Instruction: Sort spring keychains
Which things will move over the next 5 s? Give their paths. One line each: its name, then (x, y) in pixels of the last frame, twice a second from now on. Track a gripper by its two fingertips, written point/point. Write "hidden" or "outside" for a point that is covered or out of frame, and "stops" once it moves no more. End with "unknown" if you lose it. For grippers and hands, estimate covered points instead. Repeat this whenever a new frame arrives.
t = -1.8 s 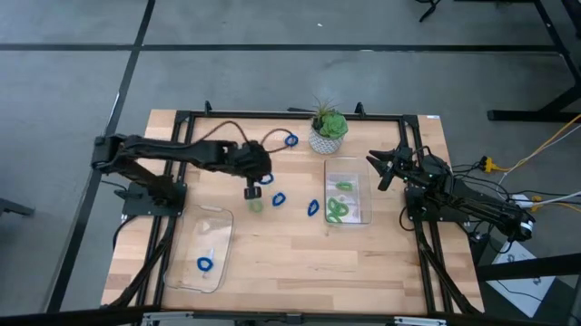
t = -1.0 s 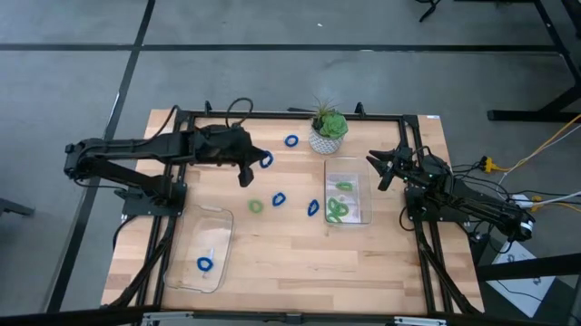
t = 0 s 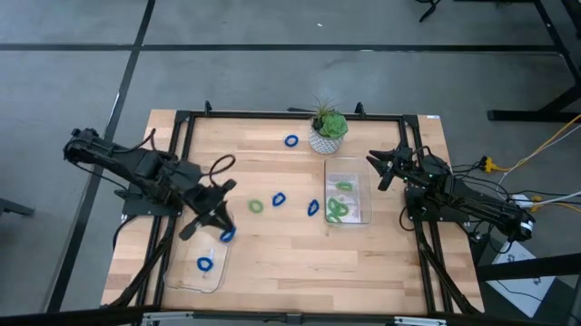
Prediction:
blue spring keychain: (228, 234) (203, 248) (197, 246) (190, 244) hidden hidden hidden (207, 238) stops
robot's left gripper: (235, 231)/(234, 232) (211, 244)/(210, 246) (200, 248)/(199, 250) (196, 242)/(195, 243) (192, 231)/(192, 232) (191, 226)/(190, 228) (196, 225)/(194, 228) (199, 222)/(195, 228) (202, 225)/(198, 230) (225, 227)/(222, 233) (248, 217)/(246, 224)

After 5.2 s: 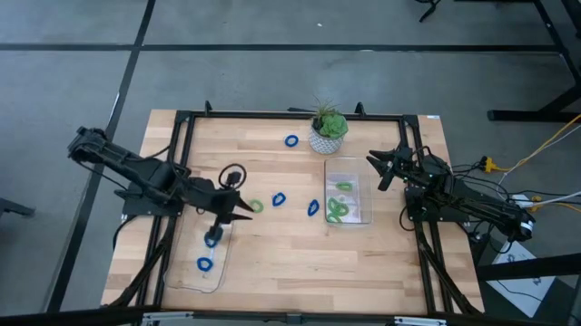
robot's left gripper: (255, 212)/(253, 218) (270, 196)/(269, 202) (285, 183)/(285, 188) (288, 146)/(290, 150) (285, 132)/(288, 136) (289, 137)/(291, 142) (290, 139)/(293, 146) stops

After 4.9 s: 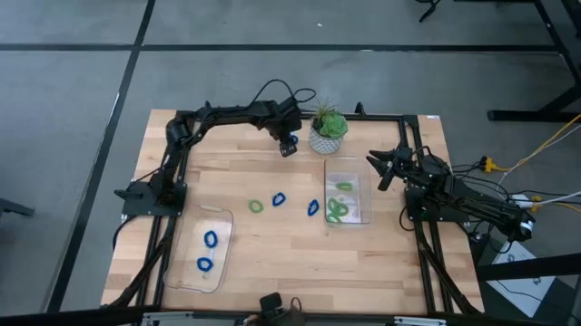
blue spring keychain: (291, 140) hidden hidden hidden hidden hidden hidden hidden (291, 177) (270, 195) (242, 219)
robot's left gripper: (289, 137)/(292, 146) (291, 142)/(293, 151) (285, 142)/(287, 150) (280, 145)/(280, 145) (280, 136)/(281, 136) (280, 123)/(281, 124) (278, 122)/(278, 122) (287, 141)/(287, 141) (292, 172)/(292, 173) (277, 216)/(277, 216) (249, 242)/(248, 243)

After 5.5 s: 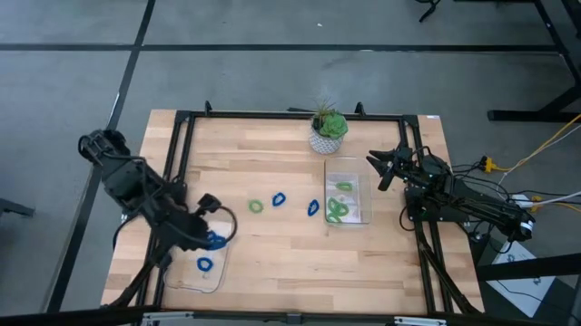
blue spring keychain: (215, 243) (195, 246) (184, 247) (185, 246) (188, 243) (195, 238) (201, 235) (206, 246) stops
robot's left gripper: (210, 247)/(209, 247) (184, 250)/(184, 250) (177, 251)/(177, 252) (181, 249)/(181, 250) (182, 245)/(182, 246) (192, 240)/(192, 241) (200, 234)/(199, 235) (203, 233)/(200, 239) (209, 238)/(205, 246) (223, 233)/(220, 241) (240, 223)/(237, 231)

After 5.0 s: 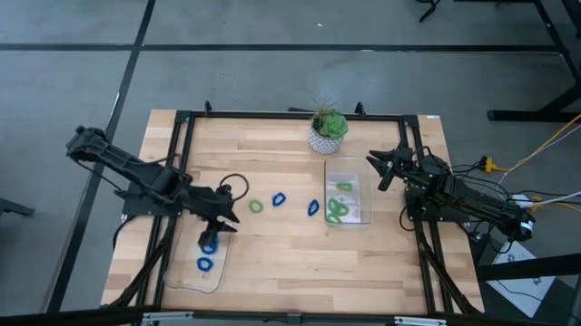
green spring keychain: (256, 206) (256, 206) (256, 206) (256, 206) (264, 204) (277, 197) (299, 183) (312, 173) (322, 167) (333, 177) (342, 186)
robot's left gripper: (240, 223)/(237, 231) (256, 205)/(256, 213) (259, 198)/(259, 205) (254, 199)/(254, 206) (256, 202)/(256, 202) (275, 196)/(275, 197) (296, 179)/(296, 179) (311, 167)/(311, 167) (318, 162)/(318, 162) (328, 171)/(328, 172) (337, 182)/(337, 182)

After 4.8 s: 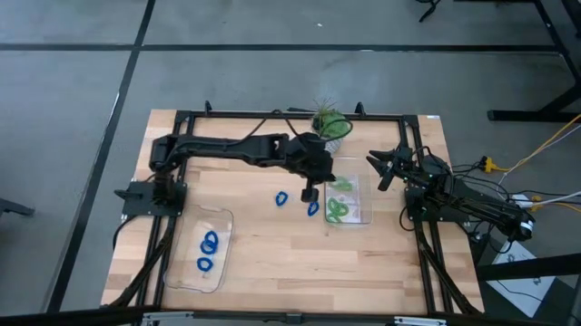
robot's left gripper: (335, 178)/(335, 179) (340, 184)/(340, 184) (338, 180)/(338, 181) (336, 181)/(336, 181) (342, 177)/(342, 177) (341, 170)/(341, 175) (338, 174)/(339, 179) (333, 169)/(333, 175) (326, 161)/(326, 167) (313, 164)/(313, 169) (292, 185)/(290, 190)

